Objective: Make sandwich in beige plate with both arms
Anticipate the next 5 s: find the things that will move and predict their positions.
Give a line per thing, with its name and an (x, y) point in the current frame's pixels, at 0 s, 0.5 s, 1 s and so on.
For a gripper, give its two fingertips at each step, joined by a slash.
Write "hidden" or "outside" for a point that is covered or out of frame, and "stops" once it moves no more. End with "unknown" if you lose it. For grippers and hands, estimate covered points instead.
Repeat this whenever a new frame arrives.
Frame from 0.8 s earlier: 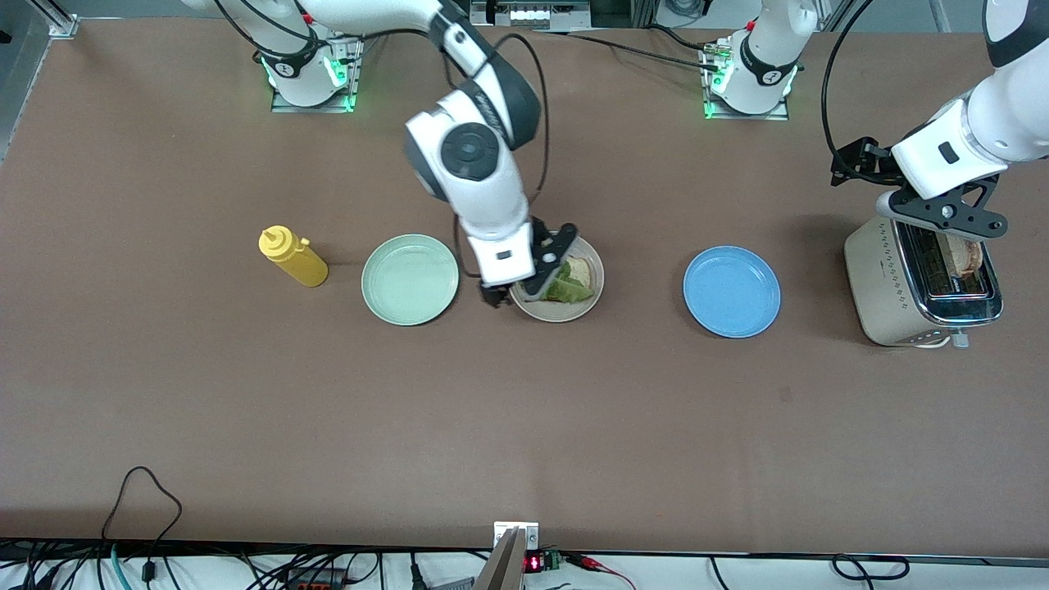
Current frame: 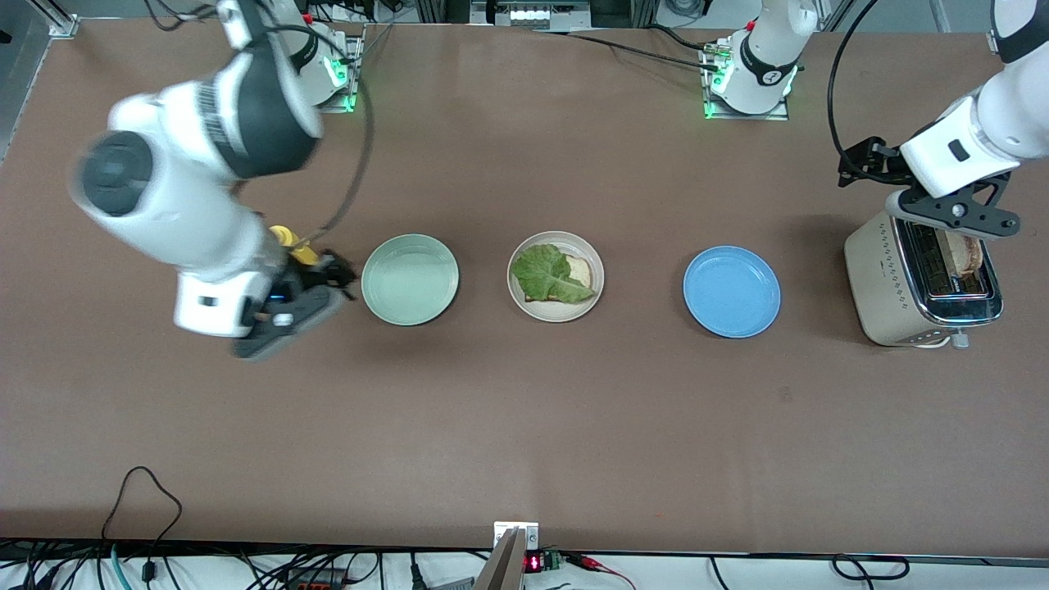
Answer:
toasted bread slice: (959, 251) (959, 251) (959, 251) (959, 251) (959, 251) (959, 251) (971, 241) (989, 214) (832, 223) (670, 233) (607, 245)
robot's left gripper: (845, 181)/(907, 197) (878, 192)/(948, 204) (953, 217)/(1022, 222) (980, 246)/(1040, 250) (950, 246)/(1004, 250) (955, 244)/(967, 244) (990, 226)/(997, 226) (1006, 194)/(1014, 195) (816, 188)/(822, 190) (676, 211)/(681, 213) (606, 253)/(609, 255)
robot's right gripper: (289, 331)/(342, 298) (149, 286)/(213, 268) (100, 229)/(168, 225) (87, 193)/(154, 192) (92, 192)/(158, 191) (92, 192)/(158, 191) (92, 192)/(158, 191) (87, 192)/(154, 191) (80, 193)/(147, 192) stops

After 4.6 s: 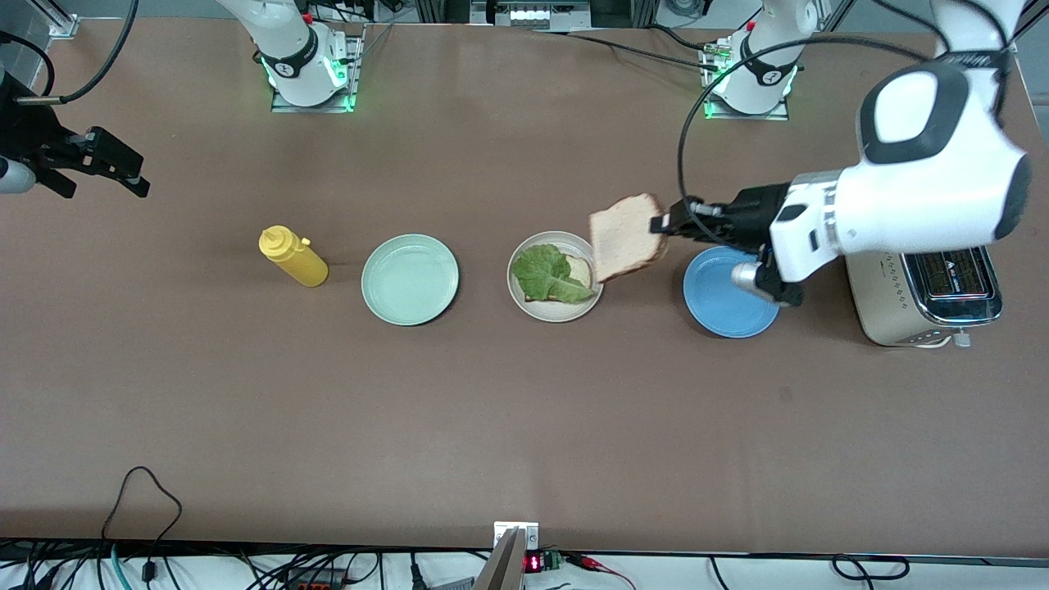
toasted bread slice: (626, 236) (600, 248) (574, 260) (553, 271) (554, 275) stops
robot's left gripper: (652, 226)/(656, 228) (597, 256)/(600, 258) (582, 260)/(583, 261) (574, 264)/(576, 265) (571, 263)/(573, 266) (586, 263)/(599, 279) (608, 252)/(633, 269) (667, 241)/(709, 255) (729, 237)/(779, 252) (824, 228)/(889, 236) (887, 177)/(960, 187)

